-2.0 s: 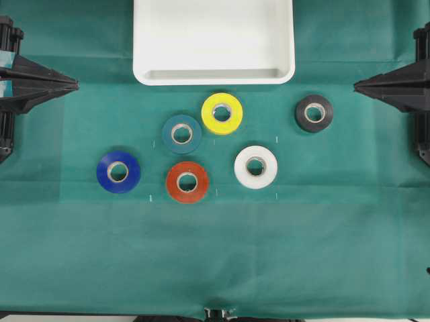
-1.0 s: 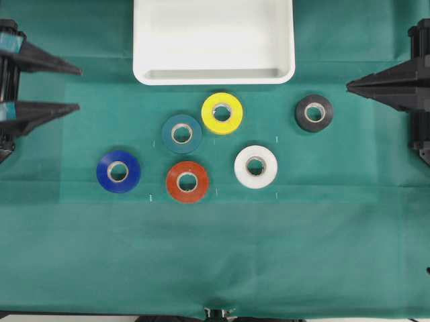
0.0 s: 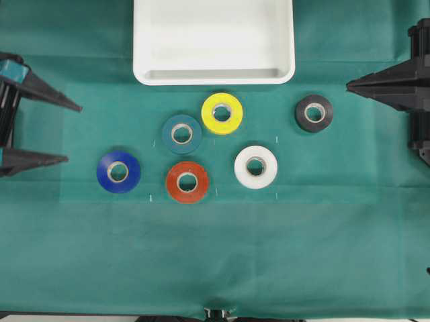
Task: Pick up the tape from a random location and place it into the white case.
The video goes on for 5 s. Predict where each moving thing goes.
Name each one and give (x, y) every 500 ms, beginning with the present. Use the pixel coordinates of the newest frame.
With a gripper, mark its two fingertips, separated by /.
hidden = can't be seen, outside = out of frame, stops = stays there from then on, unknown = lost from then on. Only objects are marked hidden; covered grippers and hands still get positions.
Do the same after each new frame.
robot's left gripper: (85, 103)/(67, 165) (84, 116)/(63, 177) (86, 119)/(66, 178) (99, 130)/(82, 185) (89, 131)/(73, 184) (89, 131)/(73, 184) (90, 132)/(73, 184) (99, 147)/(81, 197) (114, 158)/(98, 204) (117, 164)/(101, 208) (118, 166)/(102, 208)
robot's right gripper: (361, 93)/(360, 89) (360, 93)/(360, 90) (360, 94)/(360, 90) (360, 94)/(360, 90) (360, 94)/(359, 90) (359, 95)/(359, 91) (359, 95)/(359, 91) (356, 96)/(355, 93) (353, 98)/(353, 94) stops

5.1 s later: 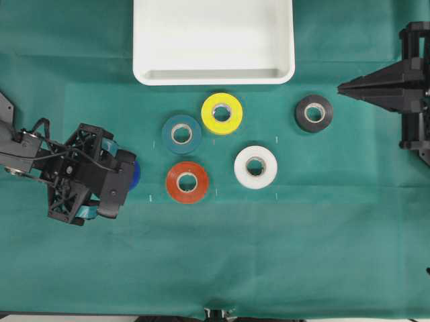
blue tape roll: (118, 172) (118, 172) (118, 172) (118, 171) (118, 171) (118, 171) (116, 170) (114, 169) (105, 165) (92, 159) (85, 155)
robot's left gripper: (118, 166)/(102, 208) (120, 167)/(105, 208) (121, 167)/(106, 209) (117, 177)/(109, 198) (115, 182)/(112, 192) (115, 182)/(112, 192) (115, 182)/(111, 192) (115, 182)/(111, 192) (103, 177)/(99, 189) (83, 168)/(77, 182) (83, 168)/(78, 182)

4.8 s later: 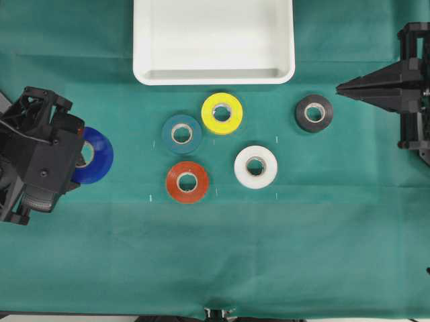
blue tape roll: (85, 155) (85, 155) (85, 155) (87, 149) (96, 97) (98, 59) (108, 26) (151, 16) (194, 6) (202, 4) (203, 11)
robot's left gripper: (83, 168)/(77, 182) (83, 168)/(78, 182) (83, 168)/(78, 182) (85, 164)/(79, 178) (99, 106)/(96, 120) (97, 46)/(96, 60) (108, 40)/(107, 54) (156, 27)/(156, 41) (202, 12)/(202, 26) (205, 12)/(205, 26) (203, 15)/(203, 29)

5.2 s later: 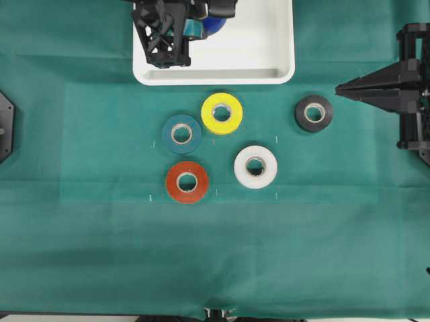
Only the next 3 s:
blue tape roll: (204, 14) (201, 22) (200, 28) (200, 29) (201, 31) stops
robot's left gripper: (208, 21)/(207, 35) (204, 32)/(205, 44) (206, 34)/(207, 45) (205, 38)/(206, 48) (205, 38)/(206, 49) (205, 25)/(208, 65) (205, 18)/(208, 60)

